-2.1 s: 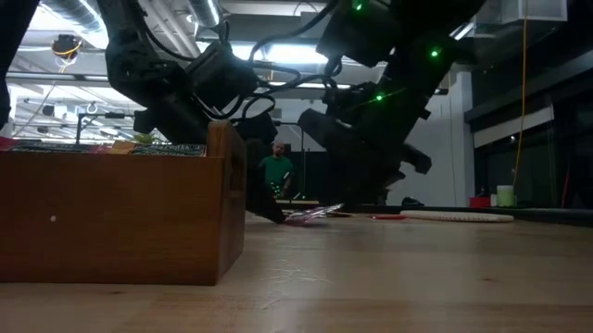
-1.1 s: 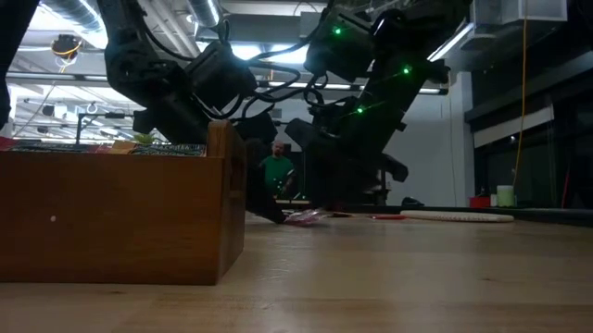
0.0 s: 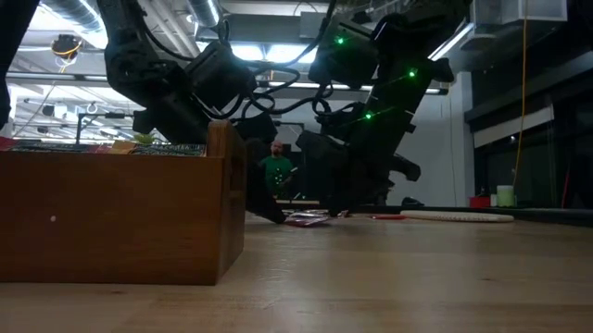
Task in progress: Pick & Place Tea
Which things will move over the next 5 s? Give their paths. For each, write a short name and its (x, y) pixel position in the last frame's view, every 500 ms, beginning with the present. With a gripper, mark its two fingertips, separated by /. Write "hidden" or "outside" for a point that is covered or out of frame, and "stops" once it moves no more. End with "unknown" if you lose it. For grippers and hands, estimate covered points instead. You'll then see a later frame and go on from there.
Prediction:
red fruit-print tea packet: (310, 219) (310, 219) (310, 219) (310, 220) (289, 211) (258, 195) (243, 174) (226, 160) (220, 155) (211, 145) (166, 90)
robot's left gripper: (271, 237)/(271, 237) (271, 238)/(271, 238) (271, 237)/(271, 237) (255, 196)/(256, 196) (218, 144)/(219, 137) (217, 143)/(218, 134) (220, 136)/(218, 130) (219, 133)/(215, 128) (215, 128)/(215, 128) (211, 137)/(211, 137) (175, 55)/(175, 55)
robot's right gripper: (331, 216)/(341, 216) (331, 221)/(344, 222) (339, 234)/(340, 234) (341, 236)/(341, 236) (318, 222)/(318, 222) (269, 167)/(270, 167) (254, 149)/(254, 149) (238, 135)/(238, 135) (235, 132)/(235, 132) (248, 146)/(253, 147) (294, 154)/(302, 157)

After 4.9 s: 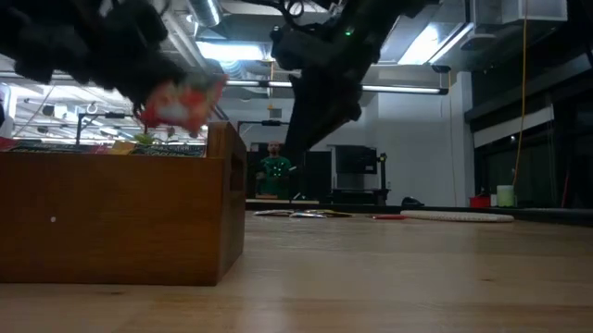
red fruit-print tea packet: (183, 105) (102, 32) (66, 70) (51, 112) (44, 132) (42, 157) (42, 162) stops
red tea packet: (387, 217) (387, 217) (387, 217) (387, 217) (387, 217) (387, 217) (387, 217) (387, 217) (387, 217) (387, 217) (372, 220)
robot's left gripper: (186, 80)/(186, 80) (119, 13)/(119, 13) (59, 39)/(59, 39) (47, 86)/(47, 86) (39, 96)/(37, 90) (58, 112)/(50, 92) (188, 140)/(190, 131) (231, 155)/(235, 150) (226, 163)/(229, 158) (215, 175)/(218, 171) (218, 172)/(220, 170)
robot's right gripper: (289, 151)/(297, 155) (302, 158)/(312, 161) (298, 148)/(309, 150) (284, 136)/(297, 140) (279, 132)/(292, 137) (278, 131)/(291, 136) (288, 133)/(300, 134) (344, 192)/(351, 188) (374, 197)/(375, 196) (384, 200)/(384, 200) (387, 224)/(387, 224)

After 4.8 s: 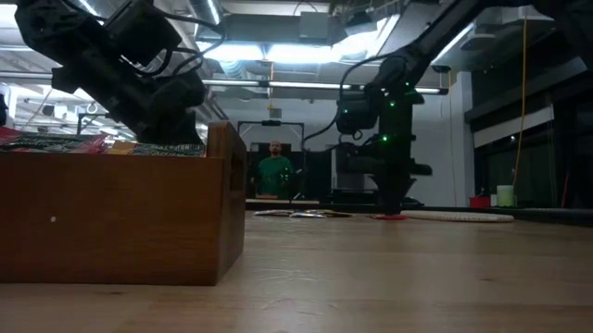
red tea packet: (387, 217) (348, 223) (312, 225) (305, 226) (305, 226) (309, 226) (314, 226) (312, 225) (311, 223) (303, 212) (288, 190)
robot's left gripper: (216, 175)/(218, 171) (219, 173)/(222, 170) (226, 167)/(228, 164) (261, 159)/(261, 159) (273, 203)/(273, 203) (278, 233)/(278, 233) (278, 233)/(278, 233) (281, 230)/(281, 230) (285, 226)/(285, 226) (265, 180)/(266, 180) (263, 153)/(264, 145)
robot's right gripper: (390, 217)/(390, 217) (358, 225)/(358, 225) (301, 204)/(301, 205) (340, 164)/(340, 164) (377, 189)/(377, 190) (367, 187)/(367, 187) (343, 228)/(359, 233) (323, 225)/(342, 236) (331, 231)/(333, 232) (333, 228)/(334, 229) (311, 198)/(312, 198)

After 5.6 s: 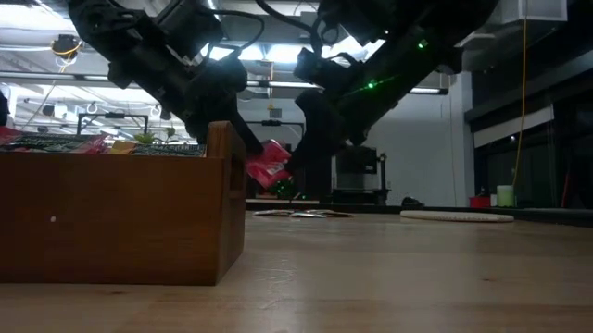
red tea packet: (269, 164) (253, 145) (237, 126) (211, 88) (204, 42) (207, 20) (217, 12) (223, 9) (233, 64) (233, 88) (224, 68)
robot's left gripper: (259, 160)/(262, 152) (260, 155)/(260, 155) (238, 158)/(237, 158) (201, 86)/(201, 86) (195, 43)/(195, 43) (194, 17)/(194, 17) (201, 11)/(201, 12) (208, 9)/(208, 11) (187, 21)/(186, 19) (186, 76)/(192, 62) (211, 66)/(216, 49)
robot's right gripper: (288, 171)/(289, 171) (280, 164)/(283, 164) (267, 159)/(278, 166) (233, 92)/(241, 121) (230, 27)/(229, 65) (230, 22)/(228, 60) (232, 2)/(229, 27) (231, 19)/(230, 23) (234, 48)/(233, 51) (243, 101)/(244, 103) (236, 64)/(238, 66)

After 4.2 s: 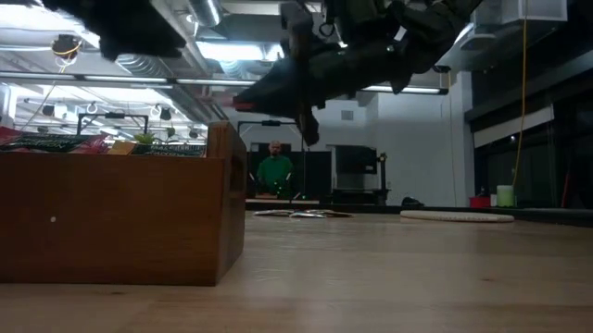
red tea packet: (239, 100) (230, 80) (221, 60) (217, 64) (213, 68) (124, 33) (20, 33) (11, 96) (31, 97) (32, 125) (30, 145)
robot's left gripper: (183, 53)/(186, 44) (195, 79)/(201, 63) (213, 68)/(218, 54) (215, 62)/(215, 61) (201, 66)/(201, 66) (108, 36)/(108, 35) outside outside (32, 77)/(32, 77) (19, 133)/(18, 133) (36, 141)/(26, 134)
robot's right gripper: (235, 101)/(235, 104) (238, 82)/(240, 83) (236, 64)/(238, 66) (236, 64)/(238, 67) (232, 97)/(238, 106) (246, 129)/(252, 143) (273, 169)/(282, 180) (274, 171)/(284, 182) (284, 183)/(294, 192) (293, 192)/(303, 200) (294, 192)/(303, 199)

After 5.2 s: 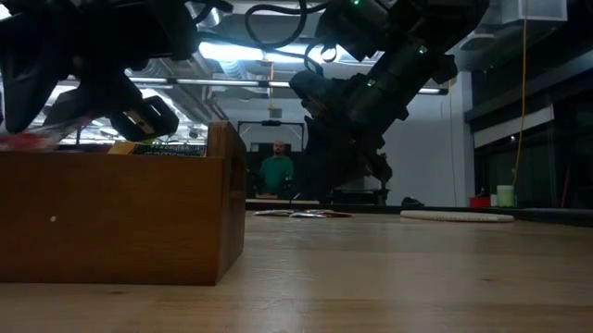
gold tea packet: (330, 215) (330, 215) (330, 215) (330, 215) (330, 215) (330, 215) (330, 215) (330, 215) (328, 215) (313, 218) (287, 219)
silver tea packet: (308, 216) (308, 216) (308, 216) (308, 216) (308, 216) (308, 216) (308, 216) (306, 216) (296, 216) (280, 216) (273, 216)
robot's left gripper: (42, 145)/(19, 131) (116, 63)/(89, 40) (192, 75)/(185, 69) (214, 124)/(214, 121) (223, 120)/(223, 119) (228, 114)/(228, 112) (228, 114)/(228, 113) (228, 115)/(228, 113) (227, 116)/(227, 114) (223, 120)/(223, 118) (223, 119)/(223, 118)
robot's right gripper: (294, 192)/(303, 198) (295, 192)/(304, 198) (295, 185)/(305, 188) (300, 153)/(300, 153) (315, 160)/(315, 160) (315, 176)/(315, 176) (319, 200)/(319, 200) (334, 206)/(334, 206) (345, 209)/(345, 209) (332, 211)/(332, 211) (282, 209)/(282, 209)

